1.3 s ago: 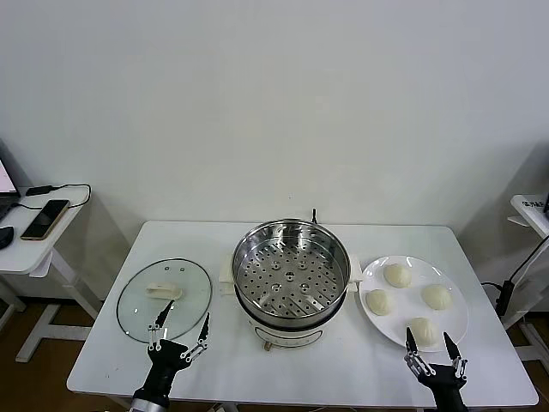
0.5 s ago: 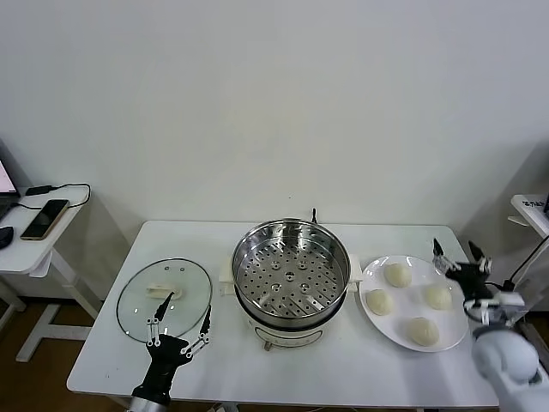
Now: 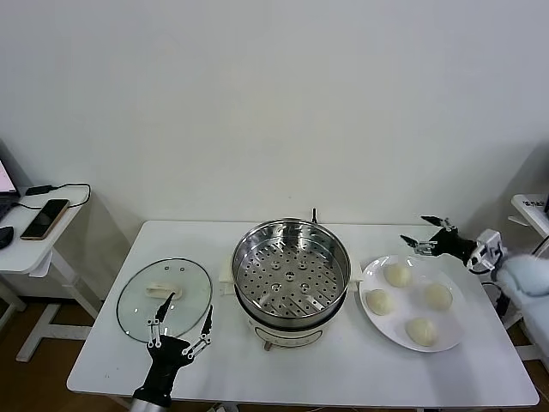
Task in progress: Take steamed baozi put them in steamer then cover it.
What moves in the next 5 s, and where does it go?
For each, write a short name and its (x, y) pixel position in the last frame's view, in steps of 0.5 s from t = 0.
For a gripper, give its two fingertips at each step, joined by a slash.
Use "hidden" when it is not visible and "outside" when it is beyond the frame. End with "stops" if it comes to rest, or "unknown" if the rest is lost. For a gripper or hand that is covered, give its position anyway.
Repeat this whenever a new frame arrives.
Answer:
white baozi: (397, 275) (397, 274) (396, 274) (396, 274) (397, 267) (354, 231) (313, 227) (291, 244) (285, 251) stops
robot's left gripper: (171, 293)/(211, 305) (166, 293)/(207, 305) (165, 292)/(206, 304) (165, 292)/(206, 303) (165, 290)/(206, 301) (166, 286)/(207, 298) (165, 284)/(207, 295) (162, 282)/(205, 293) (160, 280)/(204, 291) (165, 278)/(209, 289) (165, 278)/(208, 290)
robot's right gripper: (417, 224)/(400, 247) (411, 249)/(414, 277) (402, 257)/(409, 284) (396, 263)/(402, 285) (395, 250)/(402, 270) (339, 204)/(357, 222) (293, 230)/(318, 238) (278, 249)/(303, 254) (279, 244)/(310, 251) (337, 216)/(361, 241) (380, 254)/(395, 283)

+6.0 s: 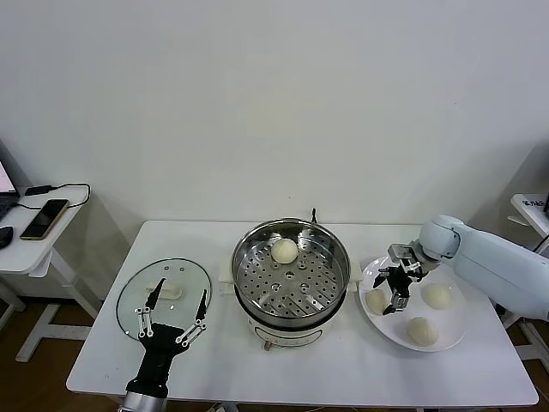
white baozi: (378, 301) (381, 277) (353, 245) (301, 247) (266, 269) (259, 277) stops
white baozi: (422, 330) (422, 330) (422, 330) (422, 330) (422, 330) (422, 330) (422, 330) (422, 330) (422, 330) (421, 330) (416, 320)
robot's left gripper: (161, 279)/(205, 289) (162, 275)/(206, 286) (166, 272)/(209, 283) (169, 268)/(213, 280) (170, 268)/(214, 279) (169, 268)/(213, 279) (172, 267)/(216, 278) (172, 268)/(216, 279) (169, 270)/(214, 281) stops
robot's right gripper: (377, 287)/(386, 314) (382, 270)/(391, 293) (348, 220)/(360, 242) (288, 241)/(301, 262) (261, 261)/(271, 282) (256, 259)/(269, 288) (310, 231)/(324, 262) (390, 260)/(405, 292) (421, 306)/(435, 339) (425, 313)/(437, 345) (419, 314)/(428, 339)

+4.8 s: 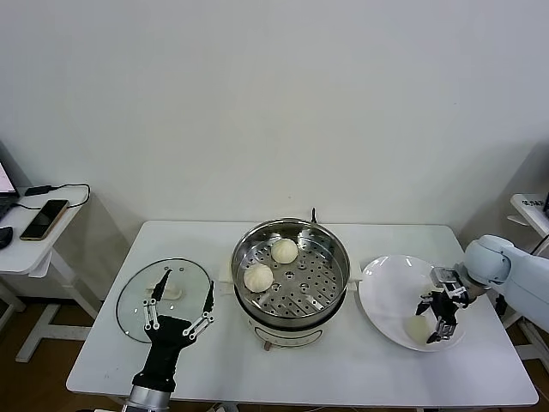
white baozi: (419, 329) (412, 306) (358, 243) (316, 273) (298, 300) (294, 301) stops
robot's right gripper: (420, 315)/(430, 342) (407, 286)/(419, 311) (344, 233)/(367, 252) (298, 270)/(327, 275) (286, 300)/(315, 297) (281, 288)/(316, 288) (349, 220)/(374, 246) (436, 241)/(448, 270) (451, 277)/(463, 306) (440, 280)/(449, 308) (439, 282)/(446, 305)

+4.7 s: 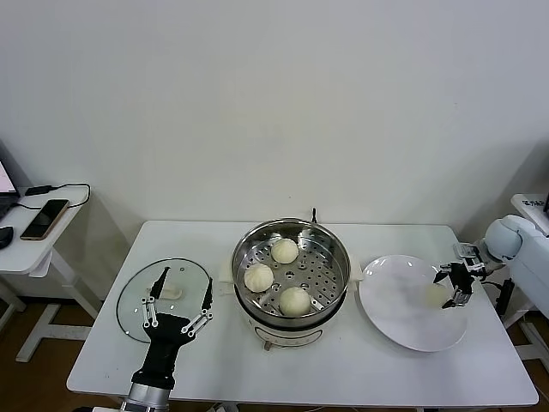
white baozi: (437, 296) (435, 287) (386, 232) (327, 242) (319, 259) (319, 268) stops
robot's left gripper: (166, 268)/(211, 278) (167, 265)/(212, 276) (168, 263)/(213, 274) (168, 262)/(213, 272) (166, 261)/(211, 272) (163, 260)/(208, 270) (161, 258)/(207, 268) (155, 248)/(201, 259) (154, 239)/(193, 254) (152, 263)/(170, 282) (158, 280)/(165, 298)
robot's right gripper: (439, 282)/(447, 308) (436, 272)/(444, 295) (382, 219)/(394, 241) (326, 232)/(340, 252) (318, 249)/(332, 268) (316, 255)/(332, 276) (300, 244)/(318, 272) (287, 162)/(277, 198) (412, 138)/(374, 150) (483, 206)/(442, 204) (491, 239)/(450, 233)

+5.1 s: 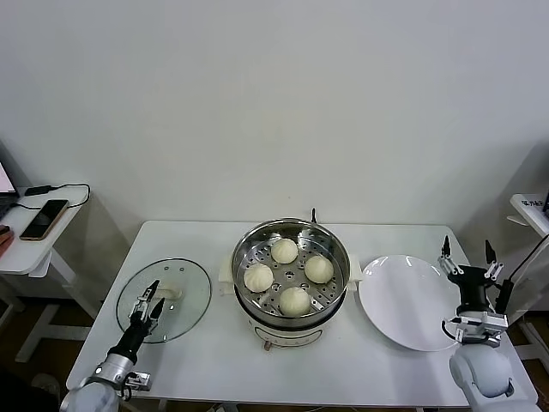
glass lid with white handle: (164, 300) (164, 300) (164, 300) (162, 300) (150, 285) (155, 234) (237, 243) (280, 260) (291, 266) stops
robot's left gripper: (158, 280)/(165, 298) (162, 271)/(167, 288) (163, 263)/(167, 280) (165, 269)/(167, 276) (152, 259)/(153, 262) (144, 205)/(147, 207) (230, 205)/(233, 208) (284, 221)/(284, 224) (297, 228)/(297, 232) stops
robot's right gripper: (491, 242)/(450, 237) (493, 250)/(452, 245) (495, 252)/(453, 246) (495, 252)/(453, 246) (495, 250)/(453, 245) (493, 250)/(452, 245) (483, 254)/(443, 249) stops

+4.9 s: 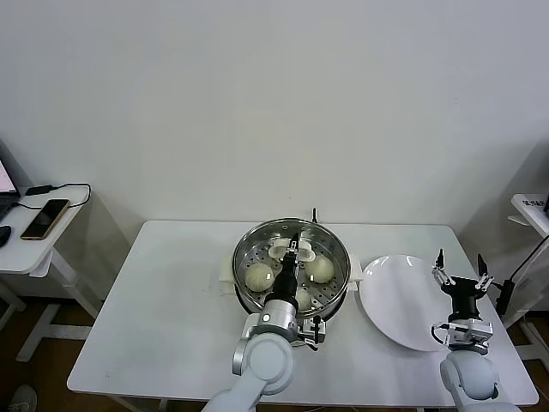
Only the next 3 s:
robot's left gripper: (297, 232)/(297, 235) (297, 234)/(297, 237) (289, 227)/(290, 244) (275, 227)/(282, 254) (205, 201)/(234, 225) (178, 230)/(211, 243) (177, 249)/(210, 260)
robot's right gripper: (483, 256)/(444, 250) (484, 255)/(445, 249) (483, 254)/(444, 248) (486, 249)/(447, 243) (477, 254)/(439, 248) (461, 267)/(425, 261) (454, 289)/(418, 282)

